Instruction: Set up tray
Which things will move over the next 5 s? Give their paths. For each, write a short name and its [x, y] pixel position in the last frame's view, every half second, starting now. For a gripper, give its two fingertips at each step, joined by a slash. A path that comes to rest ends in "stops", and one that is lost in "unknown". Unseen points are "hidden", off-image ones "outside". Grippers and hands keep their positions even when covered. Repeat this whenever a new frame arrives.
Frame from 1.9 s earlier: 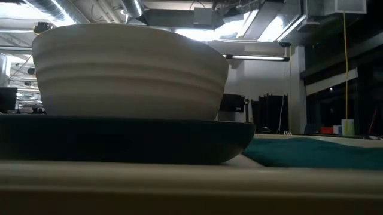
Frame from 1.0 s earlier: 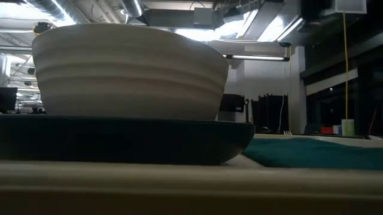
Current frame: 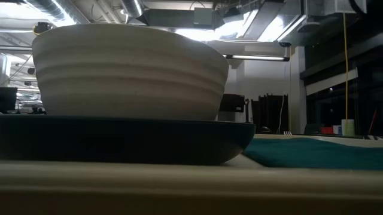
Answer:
knife with white handle: hidden hidden hidden hidden hidden hidden hidden hidden [347, 89] [350, 107] [352, 127]
right gripper: outside outside outside outside outside outside outside outside [349, 93]/[355, 91] [356, 119]/[362, 118] [367, 141]/[373, 140]

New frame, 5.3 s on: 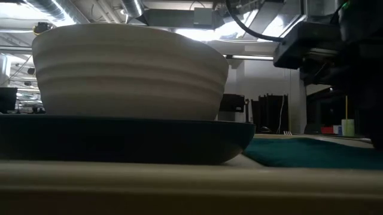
knife with white handle: [353, 140] [353, 142] [352, 145] [349, 148] [346, 150] stops
right gripper: [377, 150]/[382, 149] [372, 154]/[379, 152] [368, 157]/[375, 156] [362, 159]/[372, 157] [358, 150]/[370, 147] [363, 105]/[377, 102] [366, 78]/[382, 75] outside outside outside outside

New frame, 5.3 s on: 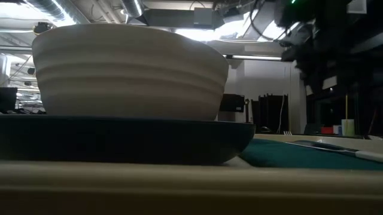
fork with orange handle: [303, 136] [303, 136] [303, 136] [303, 136] [303, 136] [303, 136] [300, 136] [298, 121] [296, 86] [300, 73] [313, 95]
right gripper: [315, 97]/[354, 99] [300, 115]/[332, 115] [294, 124]/[322, 124] [290, 131]/[315, 132] [288, 138]/[309, 139] [291, 138]/[307, 139] [296, 138]/[300, 139] [288, 123]/[293, 124] [276, 95]/[281, 96] [275, 87]/[280, 89] [289, 106]/[296, 107]

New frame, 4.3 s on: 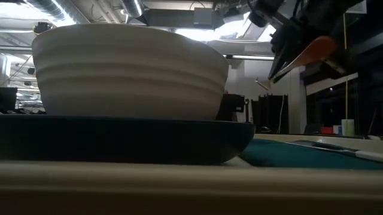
fork with orange handle: [295, 64] [308, 86] [320, 108] [333, 130] [322, 132] [320, 136] [319, 143] [320, 150] [321, 152] stops
right gripper: [269, 79]/[274, 82] [283, 98]/[290, 100] [298, 117]/[306, 117] [313, 136]/[321, 135] [297, 136]/[306, 136] [292, 138]/[301, 139] [293, 144]/[303, 145] [296, 150]/[307, 150] [300, 153]/[311, 151] [299, 153]/[317, 150] [303, 124]/[330, 124]

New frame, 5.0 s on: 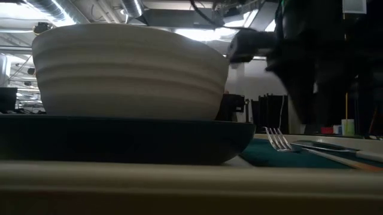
spoon with red handle: hidden hidden hidden hidden hidden [347, 107] [318, 119] [290, 131] [296, 136] [294, 146] [276, 155]
right gripper: [303, 124]/[330, 124] [363, 117]/[382, 117] outside outside outside [340, 117]/[349, 114] [299, 125]/[307, 123] [257, 133]/[266, 131] [260, 135]/[269, 136] [261, 144]/[272, 144] [260, 153]/[273, 151]

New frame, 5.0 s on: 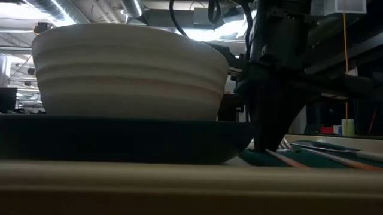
right gripper: [260, 153]/[273, 151] outside outside outside outside outside [312, 20]/[320, 6] [313, 20]/[321, 10] [314, 20]/[323, 18] [304, 37]/[313, 34] [298, 50]/[306, 46]
left gripper: outside outside outside outside outside outside [57, 30]/[69, 26] [56, 33]/[68, 29] [53, 39]/[66, 35] stops

